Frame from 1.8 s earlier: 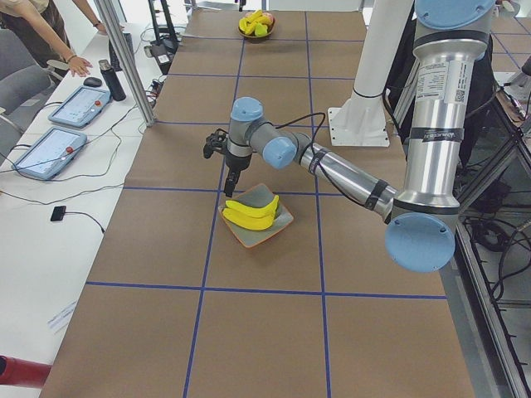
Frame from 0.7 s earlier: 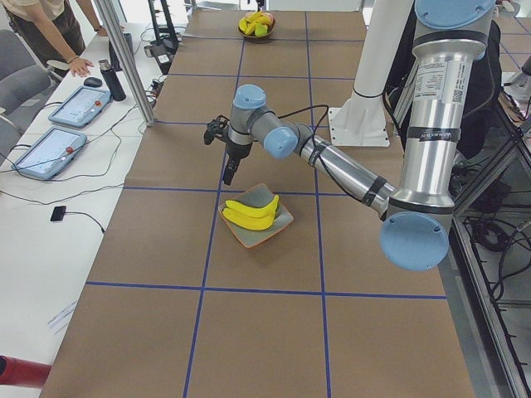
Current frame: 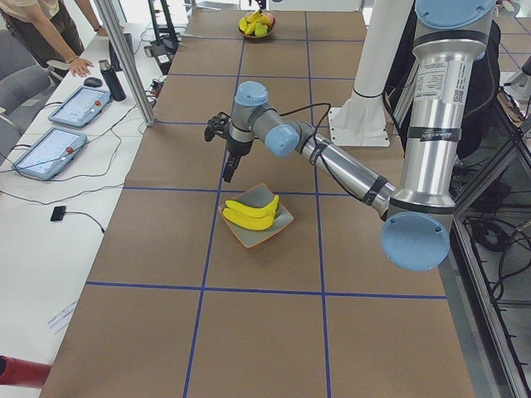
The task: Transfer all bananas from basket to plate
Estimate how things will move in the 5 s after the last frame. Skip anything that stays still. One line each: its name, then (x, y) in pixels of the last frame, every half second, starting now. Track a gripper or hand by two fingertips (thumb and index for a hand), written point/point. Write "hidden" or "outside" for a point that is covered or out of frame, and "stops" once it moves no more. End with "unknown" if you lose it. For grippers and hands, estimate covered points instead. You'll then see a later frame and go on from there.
straight yellow banana: (254, 16) (254, 16) (254, 16) (253, 16) (251, 14) (248, 10) (246, 6) hidden hidden hidden (231, 21)
human hand on the left: (93, 66)/(89, 73) (69, 58)/(66, 66) (46, 51)/(43, 59) (47, 40)/(45, 48) (60, 32)/(58, 38) (59, 31)/(56, 37) (57, 30)/(55, 36) (58, 30)/(56, 36) (58, 31)/(55, 36) (55, 33)/(52, 38) (53, 35)/(50, 41)
human hand on the right: (100, 34)/(108, 36) (89, 26)/(95, 29) (79, 17)/(83, 22) (73, 12)/(77, 18) (73, 11)/(77, 17) outside outside outside outside outside outside
robot's left gripper: (227, 181)/(236, 163) (227, 181)/(236, 163) (227, 181)/(236, 163) (227, 181)/(236, 163) (227, 181)/(236, 163) (227, 181)/(236, 162) (228, 180)/(237, 162) (228, 180)/(237, 162) (230, 179)/(239, 160) (224, 160)/(232, 141) (231, 114)/(237, 94)
robot's right gripper: (260, 21)/(250, 15) (260, 22)/(252, 16) (259, 24)/(251, 19) (259, 25)/(252, 20) (259, 26)/(252, 22) (256, 25)/(251, 22) (250, 18)/(245, 14) (241, 6)/(236, 2) (231, 7)/(227, 3) (228, 18)/(227, 16) (231, 29)/(231, 28)

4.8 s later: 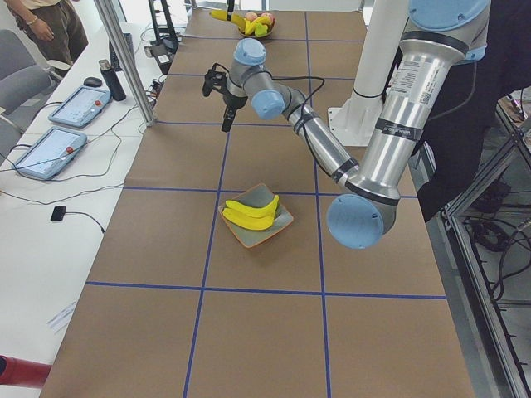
straight yellow banana: (229, 17) (234, 26) (239, 33) (245, 36) (249, 37) (253, 38) (256, 40) (256, 42) (257, 51) (257, 58) (256, 65)
robot's left gripper: (224, 131)/(230, 111) (239, 93)/(245, 71) (248, 75)/(255, 52) (257, 67)/(265, 45) (261, 64)/(270, 42) (266, 64)/(275, 42) (271, 62)/(280, 42) (276, 56)/(281, 44) (277, 55)/(282, 45) (277, 57)/(281, 47) (277, 64)/(281, 54)
robot's right gripper: (230, 24)/(229, 23) (234, 34)/(235, 35) (241, 37)/(242, 40) (249, 40)/(251, 45) (258, 44)/(260, 49) (261, 42)/(263, 48) (260, 41)/(262, 47) (261, 40)/(262, 46) (259, 38)/(261, 46) (258, 30)/(260, 43) (244, 32)/(247, 41)

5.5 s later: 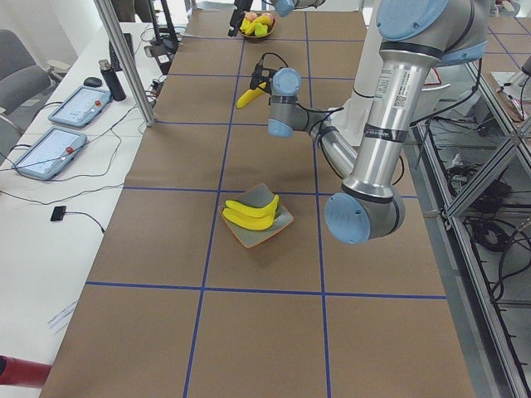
straight yellow banana: (252, 94) (246, 132) (239, 169) (235, 199) (231, 222) (234, 224) (237, 224) (241, 225) (244, 226) stops
robot's left gripper: (272, 95)/(276, 85) (257, 133)/(259, 122) (254, 173)/(256, 162) (248, 209)/(252, 199) (245, 228)/(249, 219) (248, 226)/(252, 217) (253, 228)/(257, 219) (256, 230)/(262, 218) (253, 230)/(264, 212) (250, 212)/(262, 195) (244, 193)/(257, 175)
robot's right gripper: (231, 38)/(234, 38) (231, 31)/(231, 27) (235, 18)/(233, 13) (238, 14)/(235, 9) (240, 11)/(236, 6) (240, 11)/(236, 6) (240, 11)/(236, 6) (240, 11)/(236, 6) (240, 11)/(236, 6) (241, 11)/(237, 6) (247, 16)/(242, 11)

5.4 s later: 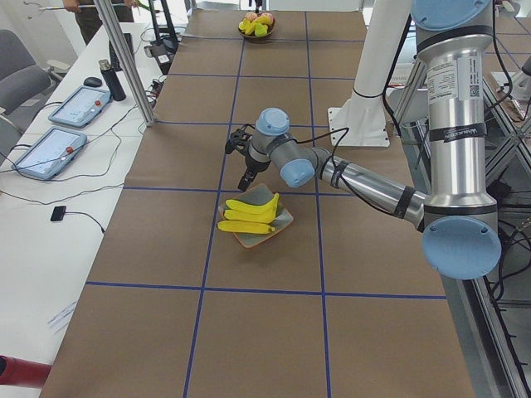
curved yellow banana: (256, 23) (256, 23) (256, 23) (256, 23) (256, 23) (255, 23) (252, 22) (242, 14) (231, 6) (225, 5) (224, 12)
human hand on the left: (78, 7)/(76, 12) (54, 20)/(53, 26) (32, 32)/(31, 39) (23, 31)/(21, 37) (14, 29)/(12, 35) (11, 29)/(9, 35) (12, 30)/(11, 36) (12, 30)/(11, 36) (13, 31)/(11, 37) (13, 32)/(12, 37) outside
human hand on the right: (127, 3)/(131, 7) (100, 6)/(105, 10) (75, 9)/(80, 13) (69, 11)/(74, 15) (63, 12)/(69, 17) (61, 13)/(66, 18) (61, 15)/(66, 20) (62, 17)/(67, 22) (63, 20)/(68, 25) (63, 21)/(68, 26) outside
robot's left gripper: (243, 189)/(256, 171) (243, 187)/(255, 169) (243, 186)/(255, 168) (243, 186)/(256, 167) (243, 186)/(256, 168) (243, 186)/(256, 168) (243, 186)/(256, 168) (244, 185)/(256, 167) (241, 169)/(253, 150) (238, 124)/(246, 103) (250, 88)/(253, 64)
robot's right gripper: (257, 20)/(250, 14) (265, 22)/(258, 16) (265, 24)/(259, 18) (265, 27)/(260, 21) (266, 29)/(261, 24) (265, 30)/(261, 27) (262, 28)/(259, 26) (254, 18)/(251, 16) (239, 6)/(236, 4) (235, 9)/(232, 7) (233, 15)/(231, 14)

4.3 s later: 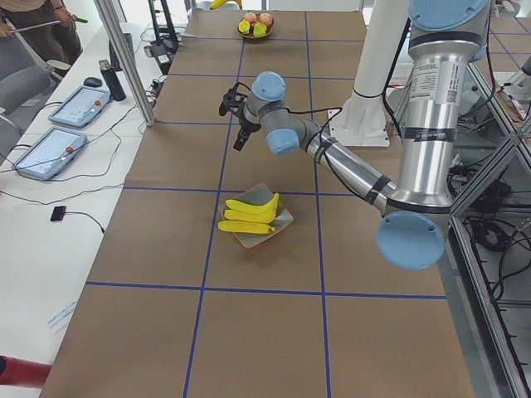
curved yellow banana: (225, 2) (225, 9) (224, 16) (227, 25) (233, 37) (239, 41) (245, 43) (248, 45) stops
robot's left gripper: (237, 146)/(247, 126) (244, 106)/(250, 83) (253, 73)/(253, 49) (253, 62)/(253, 37) (250, 58)/(249, 34) (247, 59)/(244, 34) (245, 56)/(241, 31) (241, 58)/(238, 34) (244, 52)/(242, 34) (245, 48)/(244, 37) (245, 49)/(244, 39)
robot's right gripper: (235, 6)/(232, 4) (233, 12)/(230, 11) (235, 18)/(233, 17) (241, 33)/(239, 33) (251, 41)/(248, 42) (259, 46)/(256, 47) (264, 50)/(261, 51) (268, 48)/(264, 49) (268, 48)/(265, 49) (268, 48)/(265, 49) (271, 44)/(264, 47)

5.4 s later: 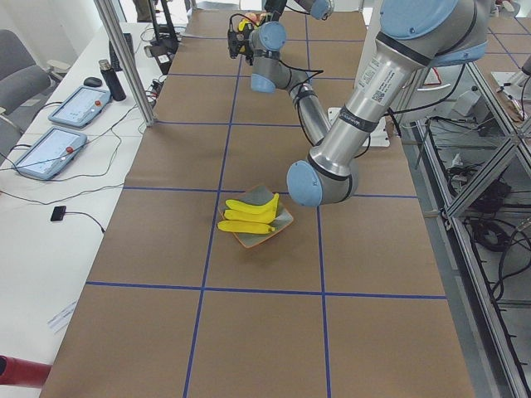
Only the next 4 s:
curved yellow banana: (250, 50) (248, 69) (245, 99) (243, 136) (242, 175) (246, 189) (252, 200) (256, 209) (255, 207)
robot's left gripper: (244, 53)/(243, 43) (244, 71)/(244, 60) (243, 102)/(244, 92) (233, 136)/(236, 128) (229, 173)/(235, 166) (239, 201)/(246, 195) (246, 199)/(253, 194) (243, 201)/(259, 189) (236, 194)/(252, 181)
robot's right gripper: (265, 39)/(258, 42) (241, 33)/(237, 33) (225, 32)/(220, 28) (225, 24)/(219, 18) (233, 20)/(226, 13) (238, 18)/(231, 11) stops

